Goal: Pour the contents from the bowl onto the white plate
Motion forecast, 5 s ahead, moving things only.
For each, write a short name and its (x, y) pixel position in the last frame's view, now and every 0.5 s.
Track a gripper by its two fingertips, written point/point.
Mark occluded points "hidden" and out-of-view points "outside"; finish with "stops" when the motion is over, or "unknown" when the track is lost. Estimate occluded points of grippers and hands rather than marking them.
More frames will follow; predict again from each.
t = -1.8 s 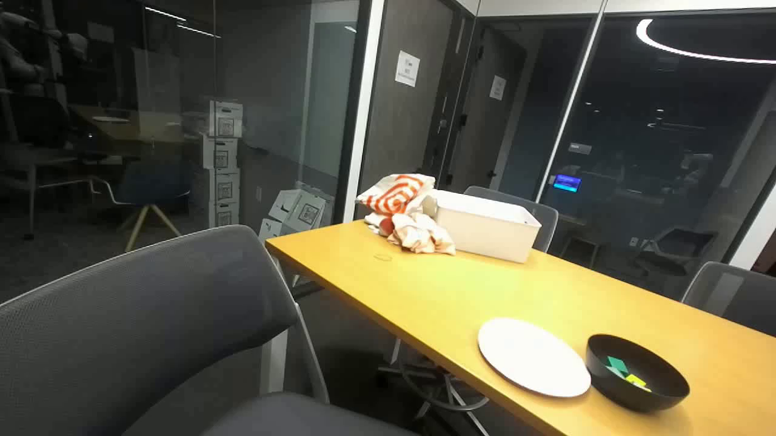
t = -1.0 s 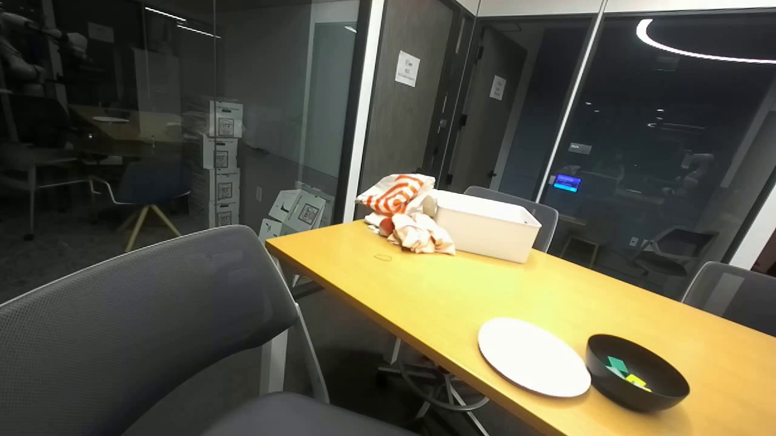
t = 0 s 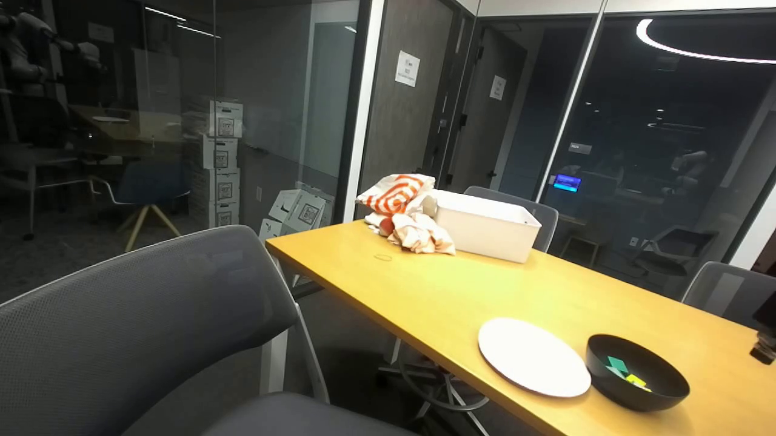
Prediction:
black bowl: (637, 372) (637, 372) (637, 372) (637, 372) (637, 372) (637, 372) (649, 380) (661, 376) (668, 349) (656, 320) (645, 309)
green block: (617, 366) (617, 366) (617, 366) (617, 366) (617, 366) (617, 366) (624, 375) (631, 372) (638, 347) (626, 320) (614, 314)
green block: (616, 375) (616, 375) (616, 375) (616, 375) (616, 375) (616, 375) (631, 388) (642, 387) (649, 363) (637, 337) (623, 329)
green block: (643, 391) (643, 391) (643, 391) (643, 391) (643, 391) (643, 391) (657, 398) (669, 393) (678, 365) (666, 337) (651, 328)
yellow block: (635, 381) (635, 381) (635, 381) (635, 381) (635, 381) (635, 381) (644, 386) (653, 381) (661, 354) (648, 326) (634, 319)
yellow block: hidden hidden hidden hidden hidden hidden (677, 406) (680, 399) (689, 372) (673, 343) (660, 339)
gripper: outside/(760, 361) (736, 359)/(686, 348) (718, 370)/(669, 358) (715, 383)/(666, 371) (717, 397)/(669, 384) (691, 399)/(669, 392) (694, 393)/(691, 392) (704, 385)/(701, 384) (720, 350)/(717, 349) (707, 310)/(704, 310) (695, 291)/(691, 292)

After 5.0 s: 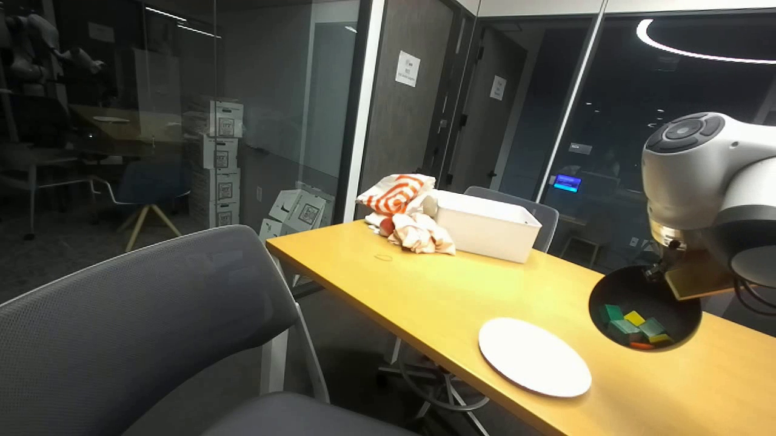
black bowl: (645, 309) (613, 320) (584, 302) (573, 294) (561, 289) (544, 280) (537, 256) (568, 278) (651, 277) (683, 305) (667, 344)
green block: (614, 314) (583, 326) (554, 309) (542, 303) (529, 300) (521, 297) (521, 300) (520, 345) stops
green block: (623, 329) (592, 344) (566, 326) (556, 319) (544, 316) (521, 326) (495, 351) stops
green block: (651, 328) (619, 339) (590, 320) (576, 313) (560, 309) (537, 325) (517, 355) stops
yellow block: (634, 319) (602, 331) (572, 311) (558, 304) (544, 300) (521, 311) (501, 335) stops
yellow block: (660, 339) (630, 351) (600, 329) (587, 322) (572, 318) (550, 330) (532, 346) stops
orange ring piece: (640, 345) (613, 357) (586, 338) (575, 330) (563, 326) (543, 341) (529, 372) stops
gripper: (695, 291)/(691, 292) (656, 298)/(653, 299) (622, 274)/(619, 275) (598, 262)/(596, 263) (594, 262)/(592, 263) (577, 258)/(575, 260) (575, 232)/(572, 233) (600, 261)/(598, 262) (700, 253)/(697, 254) (745, 295)/(742, 295) (719, 343)/(715, 343)

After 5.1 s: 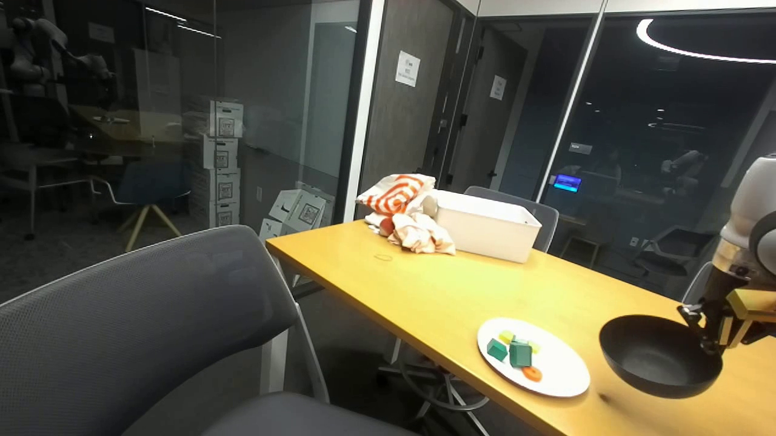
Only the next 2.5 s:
black bowl: (661, 355) (657, 368) (671, 385) stops
gripper: (711, 354)/(708, 354) (704, 366)/(701, 366) (716, 367)/(696, 365) (734, 347)/(684, 341) (709, 336)/(660, 329) (665, 325)/(627, 326)

